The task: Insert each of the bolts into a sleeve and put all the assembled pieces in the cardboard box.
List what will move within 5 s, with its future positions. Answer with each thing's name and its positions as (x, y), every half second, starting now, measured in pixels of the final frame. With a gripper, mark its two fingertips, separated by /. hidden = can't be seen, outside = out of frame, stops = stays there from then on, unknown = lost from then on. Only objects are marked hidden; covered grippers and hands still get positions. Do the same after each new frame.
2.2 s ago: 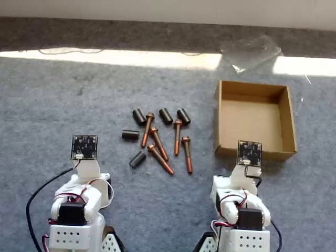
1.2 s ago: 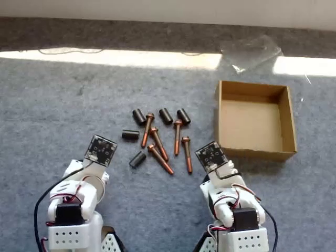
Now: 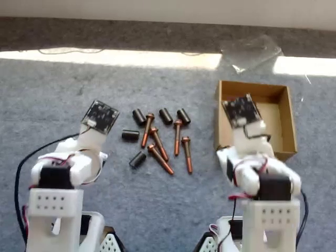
left gripper: (86, 144)/(89, 145) (91, 146)/(94, 146) (96, 148)/(99, 148) (90, 147)/(93, 147) (85, 146)/(88, 146) stops
right gripper: (231, 146)/(238, 144) (206, 134)/(218, 129) (180, 121)/(197, 114) (179, 122)/(196, 114) (177, 123)/(194, 115) (178, 123)/(195, 115) (181, 120)/(197, 114) (183, 117)/(197, 112) (183, 117)/(196, 112) stops

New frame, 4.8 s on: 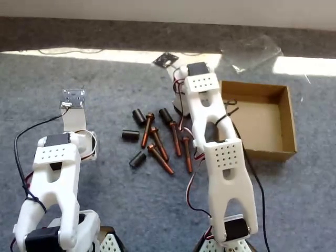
black sleeve: hidden (188, 114) (193, 106) hidden hidden (213, 146) (218, 150) (218, 151) (212, 154) stops
left gripper: (83, 148)/(86, 148) (83, 148)/(86, 148) (83, 149)/(87, 149) (88, 150)/(91, 150) (108, 149)/(111, 150) (124, 134)/(128, 135) (141, 127)/(145, 129) (149, 129)/(158, 132) (148, 138)/(165, 137) (148, 143)/(163, 139) (149, 144)/(161, 139)
right gripper: (183, 117)/(194, 112) (182, 115)/(193, 111) (185, 108)/(197, 103) (195, 109)/(207, 105) (208, 130)/(221, 125) (206, 149)/(219, 143) (211, 151)/(224, 147) (211, 151)/(224, 149) (205, 154)/(218, 151) stops

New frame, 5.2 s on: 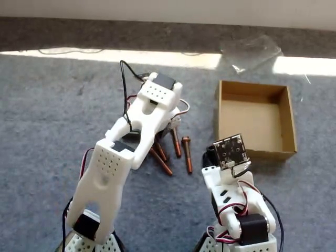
black sleeve: (212, 153) (212, 153) (212, 153) (212, 153) (212, 153) (212, 153) (212, 153) (211, 153) (210, 152) (203, 152) (186, 150)
copper bolt: (159, 144) (157, 143) (154, 142) (154, 142) (155, 141) (155, 140) (155, 139) (156, 137) (157, 127) (153, 119) (138, 124)
copper bolt: (160, 160) (156, 163) (145, 166) (145, 166) (145, 166) (145, 166) stops
left gripper: (149, 144)/(160, 140) (152, 141)/(160, 139) (152, 136)/(160, 138) (152, 135)/(160, 138) (153, 135)/(160, 137) (153, 133)/(161, 136) (154, 132)/(161, 135) (155, 129)/(162, 133) (157, 120)/(163, 124) (154, 110)/(160, 114) (138, 114)/(145, 117)
right gripper: (205, 154)/(218, 150) (205, 154)/(218, 150) (205, 154)/(218, 150) (205, 154)/(218, 150) (205, 154)/(218, 150) (205, 154)/(218, 150) (205, 154)/(218, 150) (205, 154)/(218, 150) (204, 152)/(217, 149) (196, 153)/(209, 148) (179, 152)/(192, 145)

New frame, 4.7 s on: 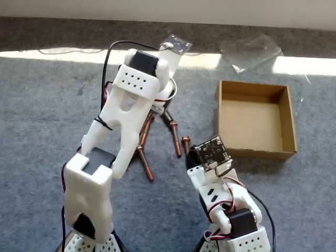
black sleeve: (195, 155) (180, 148) (158, 145) (157, 140) (164, 137) stops
copper bolt: (148, 119) (131, 127) hidden (120, 112) (120, 94) (139, 96) (150, 96) (154, 101) (157, 107) (158, 108) (161, 113)
left gripper: (149, 109)/(155, 113) (131, 117)/(138, 120) (119, 111)/(128, 112) (119, 104)/(129, 104) (116, 87)/(128, 86) (133, 88)/(148, 87) (144, 88)/(159, 87) (148, 92)/(164, 91) (150, 98)/(166, 98) (151, 100)/(167, 101) (155, 105)/(171, 106)
right gripper: (187, 156)/(200, 150) (173, 149)/(186, 142) (150, 145)/(162, 138) (149, 139)/(163, 132) (156, 136)/(171, 130) stops

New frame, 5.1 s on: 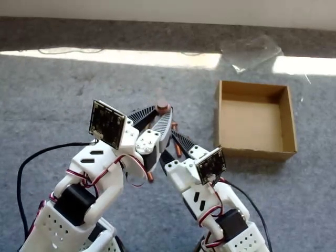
black sleeve: (164, 137) (165, 137) (165, 137) (165, 137) hidden hidden hidden (165, 137) (169, 137) (192, 136) (210, 131)
copper bolt: (162, 114) (160, 113) (163, 116) (164, 117) (165, 124) (165, 125) (165, 127) (165, 135) (170, 136) (192, 135) (210, 130)
left gripper: (156, 107)/(172, 108) (153, 104)/(169, 106) (156, 107)/(172, 108) (158, 108)/(173, 109) (159, 117)/(173, 119) (159, 118)/(173, 120) (160, 118)/(177, 123) (159, 116)/(189, 129) (138, 104)/(167, 113) (108, 101)/(119, 104) (99, 109)/(103, 109)
right gripper: (157, 137)/(171, 130) (158, 137)/(172, 130) (158, 137)/(173, 130) (159, 137)/(173, 130) (159, 138)/(173, 132) (159, 138)/(173, 131) (158, 137)/(173, 131) (158, 137)/(172, 131) (162, 137)/(177, 131) (184, 134)/(199, 131) (202, 129)/(217, 126)

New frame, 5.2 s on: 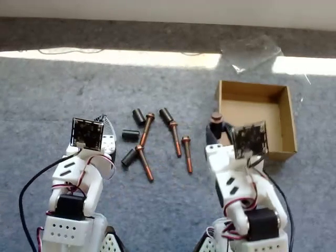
black sleeve: (216, 128) (239, 108) hidden hidden hidden (226, 116) hidden (224, 117) stops
copper bolt: (217, 127) (238, 109) (233, 118) (233, 121) (233, 122) (227, 122) hidden (225, 122) stops
left gripper: (102, 115)/(105, 115) (102, 117)/(106, 117) (102, 117)/(106, 117) (103, 120)/(107, 120) (103, 120)/(106, 120) (98, 119)/(101, 119) (92, 120)/(96, 120) (81, 120)/(84, 120) (75, 121)/(78, 121) stops
right gripper: (208, 126)/(223, 123) (232, 108)/(245, 107) (227, 111)/(240, 110) (227, 115)/(241, 115) (227, 112)/(246, 111) (227, 96)/(246, 95) (190, 113)/(209, 107) (171, 129)/(189, 121) (160, 124)/(177, 116) (155, 119)/(171, 111) (158, 121)/(173, 112)

